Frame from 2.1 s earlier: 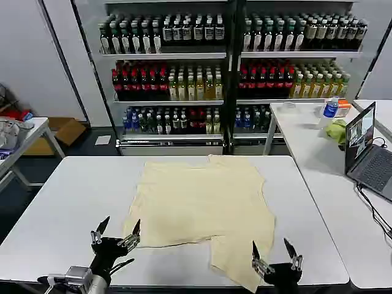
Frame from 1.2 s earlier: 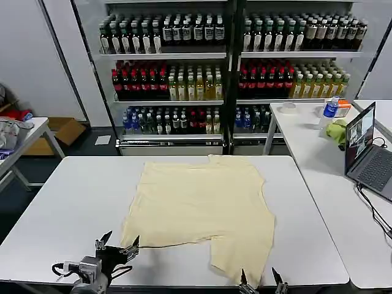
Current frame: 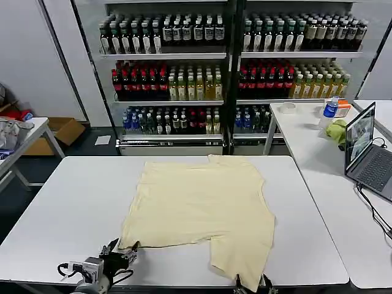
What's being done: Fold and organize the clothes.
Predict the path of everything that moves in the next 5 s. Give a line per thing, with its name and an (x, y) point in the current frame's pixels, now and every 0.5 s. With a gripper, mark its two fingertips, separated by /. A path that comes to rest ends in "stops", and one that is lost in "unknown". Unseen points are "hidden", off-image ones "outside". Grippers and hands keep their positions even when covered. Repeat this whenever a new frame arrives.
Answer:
pale yellow T-shirt: (206, 209) (204, 210) (203, 212) (202, 213) (202, 212) (201, 208) (199, 200) (199, 196) stops
robot's left gripper: (129, 240)/(130, 240) (129, 243)/(129, 243) (128, 241)/(128, 241) (126, 238)/(127, 238) (126, 236)/(126, 236) (133, 223)/(133, 223) (134, 206)/(134, 206) (135, 200)/(136, 200) (135, 200)/(142, 200) (125, 202)/(146, 204) (126, 208)/(146, 210)
robot's right gripper: (250, 276)/(251, 276) (251, 276)/(251, 276) (255, 269)/(255, 269) (263, 260)/(263, 260) (266, 247)/(266, 247) (264, 228)/(264, 228) (260, 208)/(260, 208) (253, 190)/(253, 190) (246, 183)/(247, 182) (235, 189)/(255, 184) (247, 201)/(267, 198)

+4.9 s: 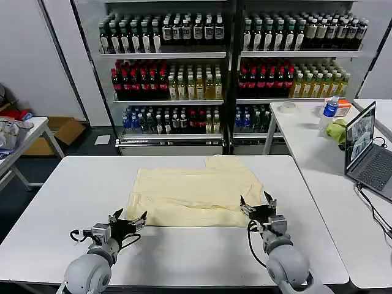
pale yellow T-shirt: (199, 195) (199, 195) (199, 195) (201, 197) (204, 203) (205, 212) (206, 219) (206, 226) (206, 231) stops
robot's left gripper: (125, 207)/(146, 209) (126, 210)/(146, 212) (135, 214)/(136, 214) (133, 215)/(134, 216) (132, 218)/(132, 218) (130, 230)/(131, 230) (128, 247)/(129, 247) (112, 248)/(137, 251) (112, 234)/(135, 236) (119, 208)/(140, 211) (129, 192)/(149, 195)
robot's right gripper: (244, 198)/(264, 194) (252, 217)/(273, 216) (260, 222)/(263, 222) (261, 225)/(261, 225) (267, 231)/(267, 231) (274, 242)/(274, 242) (271, 258)/(294, 255) (279, 249)/(305, 244) (275, 221)/(299, 217) (257, 191)/(277, 188) (240, 176)/(259, 174)

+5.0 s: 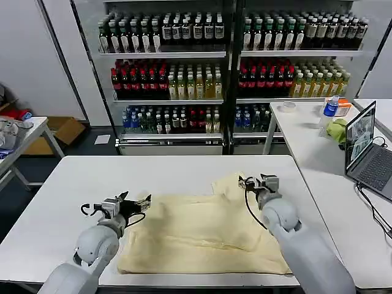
pale yellow T-shirt: (206, 231) (206, 231) (206, 231) (206, 231) (206, 230) (205, 229) (205, 234) (205, 239) (205, 244) stops
robot's left gripper: (129, 192)/(149, 195) (135, 191)/(154, 194) (139, 193)/(151, 195) (147, 196)/(148, 196) (145, 194)/(146, 194) (142, 190)/(143, 190) (138, 193)/(139, 194) (138, 204)/(139, 204) (139, 221)/(140, 221) (129, 225)/(150, 229) (122, 226)/(144, 229)
robot's right gripper: (240, 176)/(259, 174) (235, 171)/(252, 169) (233, 176)/(250, 174) (240, 176)/(240, 176) (241, 172)/(241, 172) (246, 167)/(246, 167) (254, 173)/(254, 173) (263, 191)/(263, 191) (268, 212)/(268, 212) (255, 222)/(276, 220) (260, 223)/(282, 221)

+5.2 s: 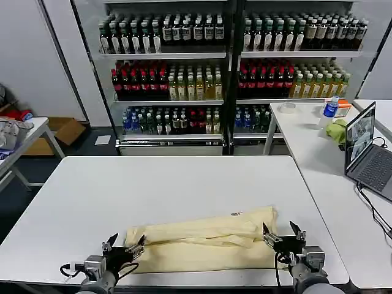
pale yellow T-shirt: (205, 244) (205, 244) (203, 243) (190, 241) (162, 237) (152, 235) (167, 236) (173, 236) stops
robot's left gripper: (121, 230)/(143, 232) (133, 239)/(134, 239) (135, 242)/(135, 242) (123, 232)/(123, 232) (72, 214)/(73, 214) (93, 202)/(93, 202) (139, 203)/(140, 203) (171, 202)/(171, 202) (185, 211)/(198, 202) (184, 215)/(198, 208) (143, 217)/(159, 210)
robot's right gripper: (264, 223)/(287, 221) (270, 225)/(293, 223) (273, 224)/(297, 223) (274, 221)/(298, 220) (273, 219)/(297, 218) (272, 220)/(296, 218) (271, 219)/(294, 217) stops

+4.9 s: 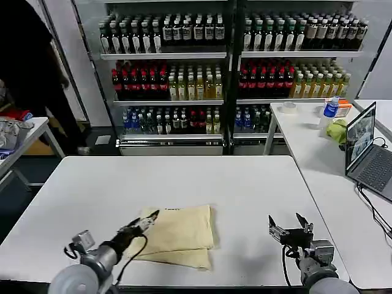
pale yellow T-shirt: (174, 236) (174, 236) (174, 236) (174, 236) (174, 236) (174, 237) (161, 233) (130, 224) (107, 217) (107, 212) (141, 212)
robot's left gripper: (152, 217)/(167, 210) (124, 219)/(140, 212) (127, 225)/(143, 219) (136, 226)/(151, 219) (143, 228)/(154, 222) (150, 227)/(150, 227) (148, 226)/(148, 226) (103, 205)/(103, 205) (56, 178)/(57, 178) (119, 205)/(119, 205) (163, 210)/(164, 210)

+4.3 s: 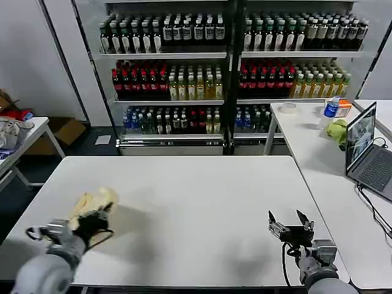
pale yellow T-shirt: (93, 213) (127, 212) (162, 212) (180, 214) stops
robot's left gripper: (94, 196)/(94, 196) (147, 211)/(147, 211) (189, 206)/(189, 206) (207, 195)/(226, 196) (180, 185)/(199, 183) (120, 187)/(143, 186) (101, 191)/(126, 190) (97, 191)/(122, 190) (96, 193)/(121, 192) stops
robot's right gripper: (270, 212)/(294, 210) (270, 213)/(294, 212) (274, 211)/(298, 210) (272, 207)/(296, 205) (265, 196)/(289, 193) (265, 196)/(289, 194) (263, 196)/(288, 194) (260, 197)/(283, 196) (237, 200)/(257, 201) (214, 199)/(231, 204) (211, 194)/(211, 195)

